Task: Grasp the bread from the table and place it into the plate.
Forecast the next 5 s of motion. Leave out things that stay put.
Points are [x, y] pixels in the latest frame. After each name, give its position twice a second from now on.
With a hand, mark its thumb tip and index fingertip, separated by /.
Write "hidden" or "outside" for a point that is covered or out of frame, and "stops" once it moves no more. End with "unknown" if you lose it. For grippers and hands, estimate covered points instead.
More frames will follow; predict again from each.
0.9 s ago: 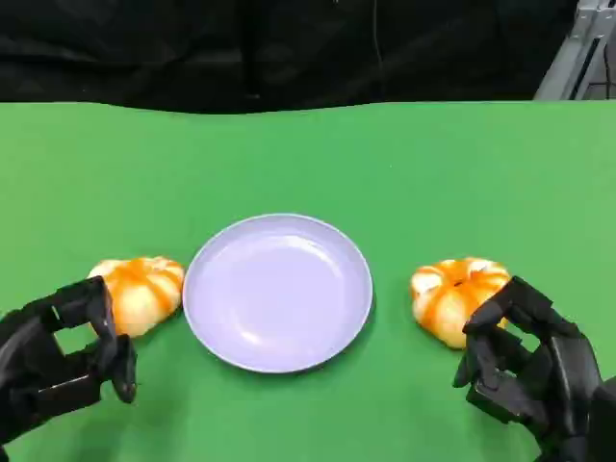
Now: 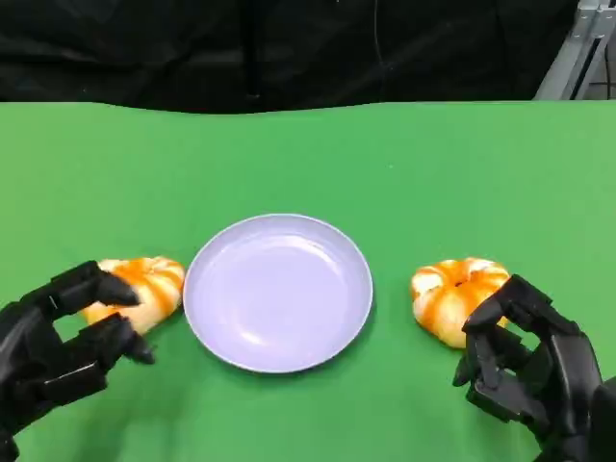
orange-striped bread roll: [134, 296] [134, 296] [134, 296] [134, 296] [134, 296] [134, 296] [135, 296] [137, 297] [140, 298] [142, 291] [171, 246]
left robot hand: [150, 359]/[136, 300] [149, 353]/[151, 279] [148, 346]/[167, 258] [143, 347]/[172, 257] [132, 341]/[155, 265] [134, 334]/[150, 264] [135, 333]/[150, 266] [136, 336]/[152, 271] [141, 326]/[151, 274] [144, 320]/[149, 269] [167, 284]/[175, 225]

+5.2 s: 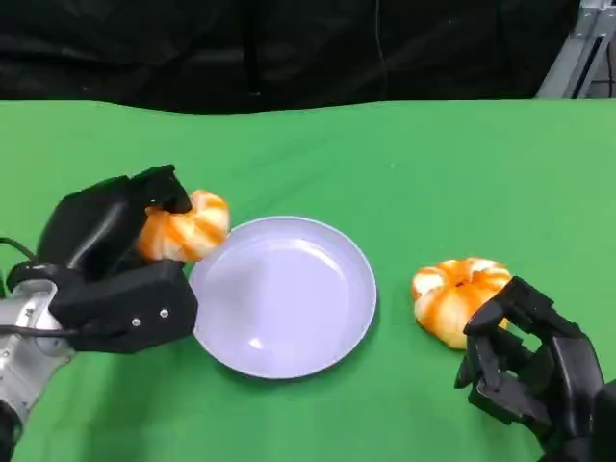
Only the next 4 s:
orange-striped bread roll: [182, 228] [254, 262] [278, 292] [286, 288] [292, 281] stops
left robot hand: [176, 269]/[186, 207] [241, 299]/[260, 241] [266, 324]/[287, 270] [270, 331]/[297, 263] [273, 326]/[292, 250] [251, 327]/[267, 268] [214, 377]/[214, 326] [178, 423]/[164, 366] [176, 422]/[158, 361]

